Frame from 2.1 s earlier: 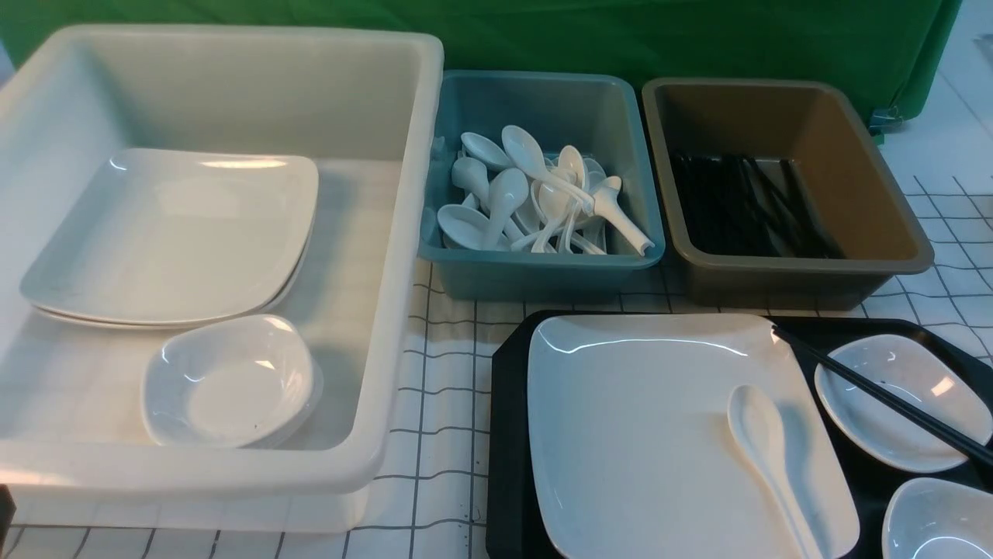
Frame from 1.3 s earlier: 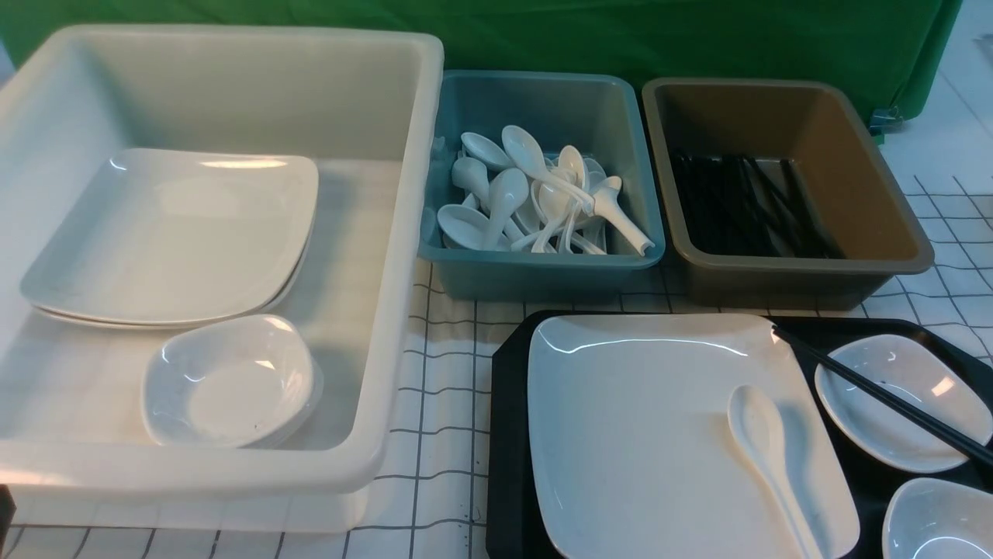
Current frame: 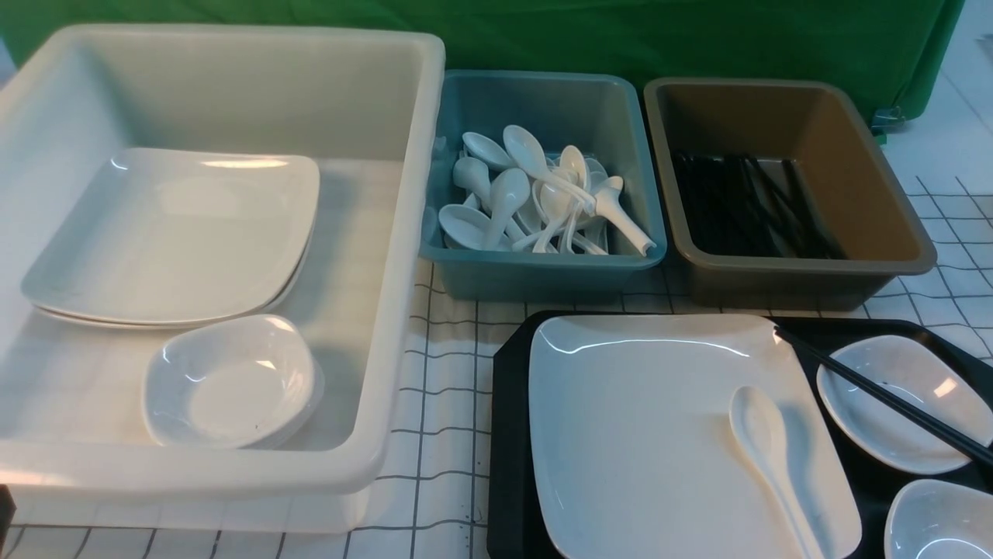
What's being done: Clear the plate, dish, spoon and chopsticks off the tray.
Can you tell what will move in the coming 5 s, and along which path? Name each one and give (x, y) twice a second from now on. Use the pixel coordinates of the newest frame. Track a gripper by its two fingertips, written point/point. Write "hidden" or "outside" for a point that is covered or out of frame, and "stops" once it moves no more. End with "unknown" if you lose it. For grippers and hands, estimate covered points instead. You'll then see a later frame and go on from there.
black chopsticks: (891, 399) (891, 399) (891, 399) (891, 399) (892, 403) (913, 395) (958, 258) (915, 141) (817, 150) (765, 208) (761, 207)
small white dish: (953, 534) (953, 534) (953, 534) (953, 534) (953, 534) (939, 533) (929, 533) stops
robot's right gripper: outside outside outside (879, 419)/(931, 395) (889, 440)/(931, 404) (916, 438)/(930, 427) (986, 399)/outside (922, 105)/(944, 105) (797, 152)/(824, 156) (869, 180)/(892, 183) (856, 475)/(866, 475)

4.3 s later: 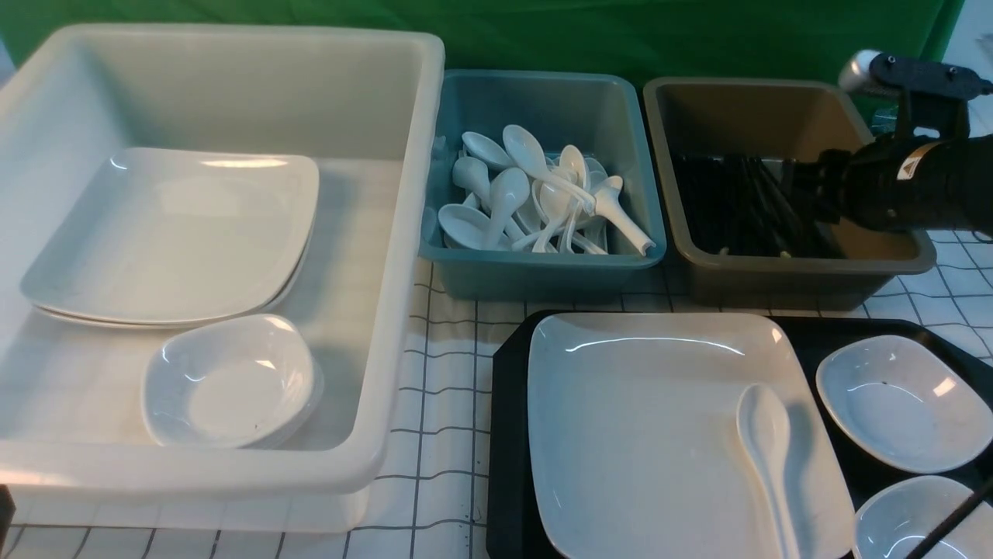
white soup spoon: (770, 464) (770, 464) (770, 464) (746, 469) (735, 409) (677, 145) (577, 91) (556, 145) (543, 177) stops
robot's right gripper: (800, 190)/(841, 195) (955, 336)/(959, 336) (759, 529)/(812, 521) (719, 516)/(773, 506) (756, 522)/(775, 517) (683, 121)/(702, 118) (563, 145)/(591, 142) (635, 119)/(649, 117) (914, 341)/(918, 339) outside outside

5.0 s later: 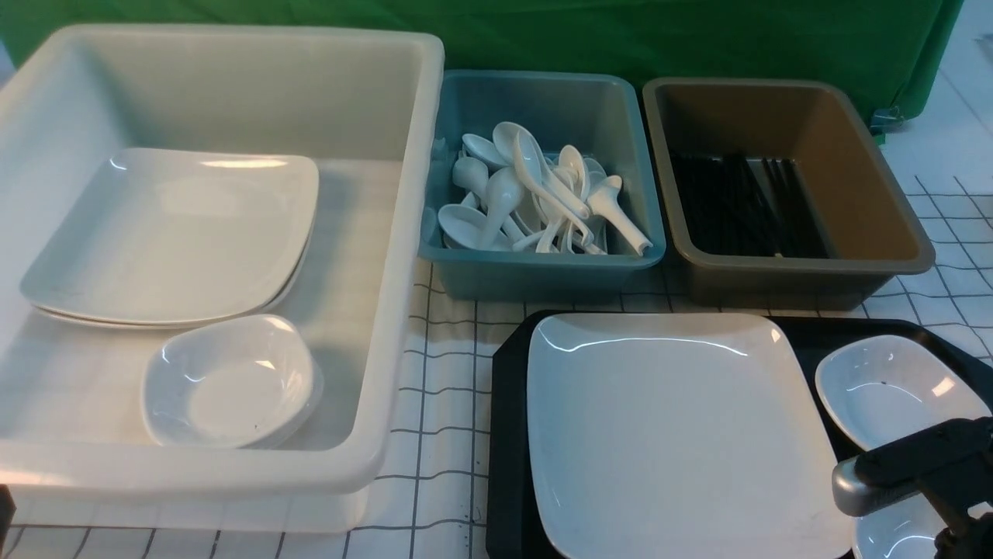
small white dish: (929, 533) (955, 527) (980, 522) (850, 376) (504, 248) (223, 279) (233, 349) (227, 377) stops
robot's right gripper: outside outside outside outside (501, 291)/(506, 284) (228, 323)/(230, 312) (238, 386)/(240, 363) (230, 379)/(248, 320) (398, 110)/(401, 104) (946, 354)/(950, 350) outside

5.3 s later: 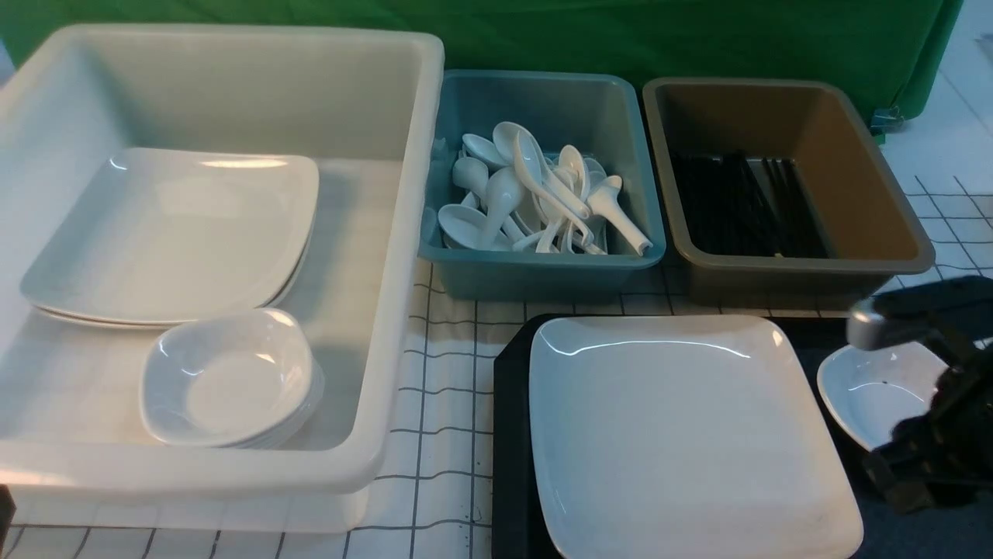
small white dish: (906, 402) (906, 402) (928, 411) (956, 429) (890, 328) (492, 281) (253, 313) (241, 338) (228, 363) (223, 373) (223, 373)
robot's right gripper: (901, 498)/(945, 485) (861, 483)/(913, 438) (883, 481)/(917, 440) (936, 483)/(949, 472) (988, 308)/outside (582, 243)/(589, 235) (238, 344)/(239, 331) (262, 371)/(261, 350) (282, 381)/(306, 313) (460, 116)/(463, 110) outside

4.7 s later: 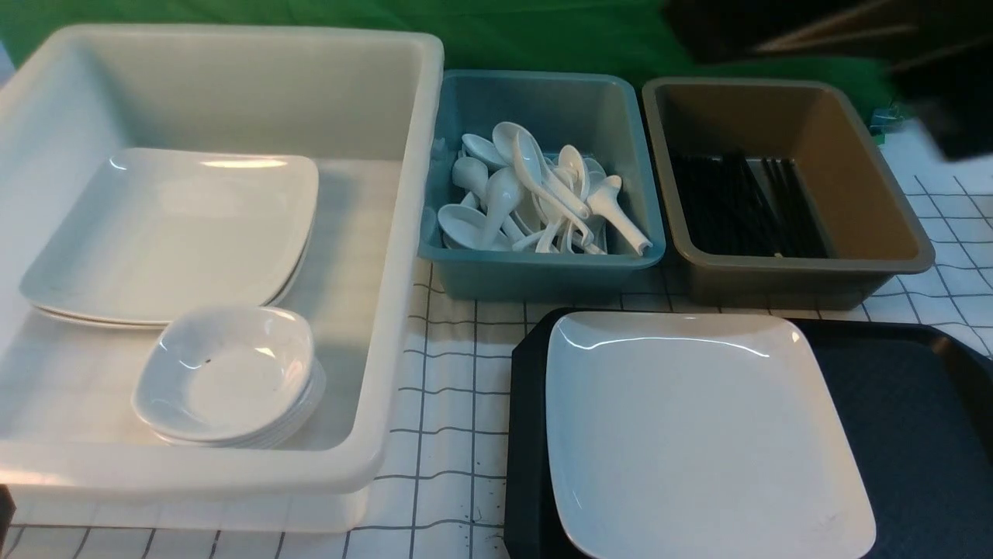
large white square plate: (704, 439) (704, 439) (704, 439) (704, 439) (704, 439) (704, 439) (704, 439) (704, 439) (727, 439) (783, 437) (839, 435)
robot's left gripper: outside outside outside outside outside outside outside outside outside/(2, 468) (55, 457)/(55, 455) (76, 398)/(78, 396)
robot's right gripper: outside outside outside outside (949, 528)/(954, 525) outside (926, 493)/(930, 493) (851, 476)/(898, 496) (832, 508)/(846, 512) (945, 512)/(959, 515) (985, 462)/outside

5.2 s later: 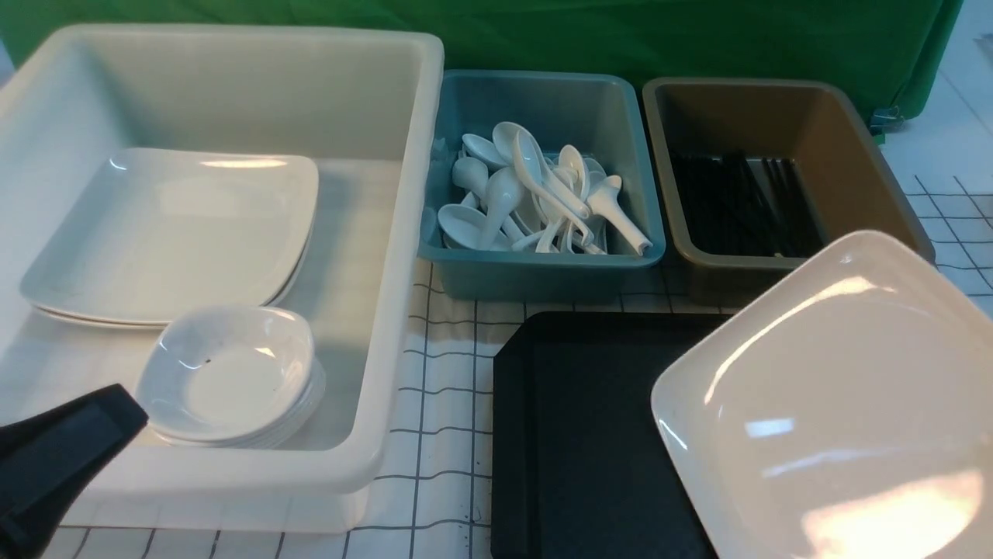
large white square plate: (861, 435) (753, 299) (681, 223) (650, 245) (559, 281) (478, 272) (415, 231) (294, 167) (173, 103) (146, 129) (161, 177)
robot's left gripper: (117, 406)/(119, 404) (119, 415)/(122, 413) (135, 421)/(158, 393) (255, 368)/(269, 328) (298, 330)/(315, 306) (292, 288)/(295, 282) (190, 223)/(195, 217) outside (14, 20)/(20, 11) (57, 160)/(61, 151) (48, 194)/(53, 186)
robot's right gripper: outside outside outside outside (909, 142)/(911, 143) (797, 146)/(801, 148) (790, 95)/(814, 110) (807, 237)/(818, 232) (816, 341)/(817, 339) stops

